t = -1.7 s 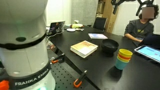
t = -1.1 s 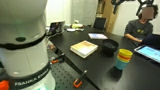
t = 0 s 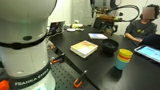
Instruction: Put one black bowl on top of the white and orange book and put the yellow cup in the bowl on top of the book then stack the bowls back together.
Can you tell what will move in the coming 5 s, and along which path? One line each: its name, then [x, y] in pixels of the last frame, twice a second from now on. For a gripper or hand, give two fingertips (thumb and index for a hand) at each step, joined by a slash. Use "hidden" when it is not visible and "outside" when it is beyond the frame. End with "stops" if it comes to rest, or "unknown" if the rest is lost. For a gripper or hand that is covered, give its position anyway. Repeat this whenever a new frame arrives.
black bowl: [110, 45] [110, 45] [110, 45] [110, 45] [110, 45] [108, 45] [108, 42] [107, 38] [106, 35] [97, 36] [86, 40]
human hand on the left: [141, 39]/[143, 41] [141, 40]/[143, 42] [141, 40]/[143, 42] [141, 40]/[143, 42] [141, 40]/[143, 42] [141, 40]/[143, 42] [147, 37]/[149, 39] [146, 38]/[148, 40] [144, 40]/[146, 42] stops
gripper: [111, 36]/[102, 33] [119, 38]/[110, 36] [125, 44]/[115, 41] [123, 47]/[114, 44] [119, 47]/[114, 46] [117, 46]/[117, 46] [117, 42]/[117, 42] [120, 35]/[120, 35] [122, 32]/[121, 32] [106, 36]/[105, 35] [93, 41]/[93, 41]

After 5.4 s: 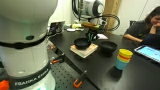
yellow cup: [124, 56] [124, 56] [124, 56] [124, 56] [124, 56] [124, 56] [125, 56] [127, 55] [127, 47] [121, 38] [108, 37]
stack of orange, yellow and blue cups: [122, 61] [122, 61] [122, 61] [122, 61] [122, 61] [122, 61] [123, 62] [125, 63] [124, 61] [122, 59] [121, 57]
human hand on the right: [156, 25]/[159, 23] [156, 25]/[159, 23] [156, 25]/[159, 23] [155, 25]/[159, 23] [155, 25]/[159, 22] [154, 24]/[159, 22] [154, 24]/[158, 22] [153, 24]/[158, 22] [152, 23]/[157, 20] [152, 23]/[155, 20] [151, 23]/[155, 20]
gripper: [90, 45]/[90, 44] [96, 44]/[90, 43] [115, 39]/[104, 38] [129, 44]/[117, 42] [129, 48]/[116, 46] [128, 51]/[117, 48] [125, 52]/[120, 50] [124, 51]/[123, 51] [124, 43]/[124, 43] [118, 33]/[118, 33] [105, 32]/[104, 32]

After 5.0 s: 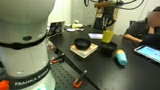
yellow cup: [108, 37] [93, 35] [83, 35] [78, 37] [79, 41] [83, 43] [85, 43] stops
human hand on the left: [144, 40]/[146, 42] [144, 40]/[146, 42] [139, 40]/[140, 42] [128, 43]/[126, 46] [123, 52]/[119, 56] [129, 44]/[127, 49] [133, 32]/[136, 35] outside outside outside outside
human hand on the right: [151, 23]/[155, 20] [151, 23]/[155, 20] [143, 29]/[144, 28] [128, 37]/[125, 39] [128, 36]/[126, 38] [129, 36]/[126, 38] [129, 36]/[126, 38] [129, 36]/[126, 38] [128, 37]/[126, 38] outside outside
gripper: [105, 32]/[104, 32] [89, 30]/[89, 30] [80, 31]/[79, 31] [75, 33]/[75, 33] [75, 37]/[74, 36] [78, 37]/[74, 37] [87, 34]/[78, 33] [96, 37]/[86, 36] [97, 45]/[86, 42] [94, 47]/[86, 43] [91, 50]/[84, 46]

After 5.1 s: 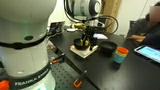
black bowl: [82, 44] [82, 44] [82, 44] [81, 44] [80, 44] [80, 44] [83, 44] [86, 43] [88, 42] [90, 38] [94, 36]
yellow cup: [85, 43] [84, 43] [84, 43] [82, 43] [79, 43] [77, 42] [81, 42] [85, 42] [87, 41] [90, 37] [94, 35]
gripper: [91, 50]/[84, 46] [86, 48]/[80, 44] [84, 47]/[78, 43] [83, 48]/[79, 46] [82, 48]/[81, 48] [86, 47]/[85, 47] [92, 46]/[91, 46] [93, 43]/[92, 43] [94, 42]/[94, 42] [96, 39]/[95, 39] [98, 37]/[98, 37]

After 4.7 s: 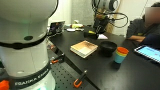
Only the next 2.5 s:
black bowl: [91, 36] [96, 36] [102, 37] [108, 39] [109, 42] [108, 46]
yellow cup: [92, 35] [97, 35] [103, 36] [108, 38] [108, 40] [106, 44]
gripper: [96, 38]/[96, 37] [101, 37]/[101, 37] [107, 38]/[107, 38] [114, 39]/[114, 39] [115, 43]/[114, 43] [117, 44]/[114, 42]

